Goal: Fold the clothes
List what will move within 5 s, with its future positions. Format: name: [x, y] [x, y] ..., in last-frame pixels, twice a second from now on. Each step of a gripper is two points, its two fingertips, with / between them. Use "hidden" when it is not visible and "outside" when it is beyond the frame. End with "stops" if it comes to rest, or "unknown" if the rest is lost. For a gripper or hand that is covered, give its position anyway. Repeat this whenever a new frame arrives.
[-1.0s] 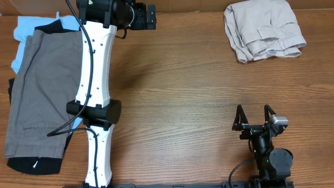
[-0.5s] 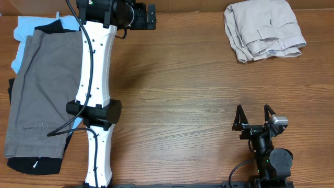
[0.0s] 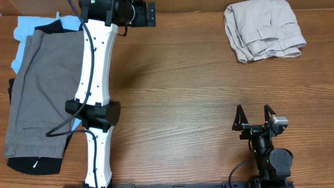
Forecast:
robot's left gripper: [128, 19]/[155, 17] [137, 19]/[164, 25] [126, 33]/[155, 43] [92, 71]/[124, 77] [83, 100]/[113, 101] [87, 108]/[115, 108] [88, 111]/[115, 110] stops

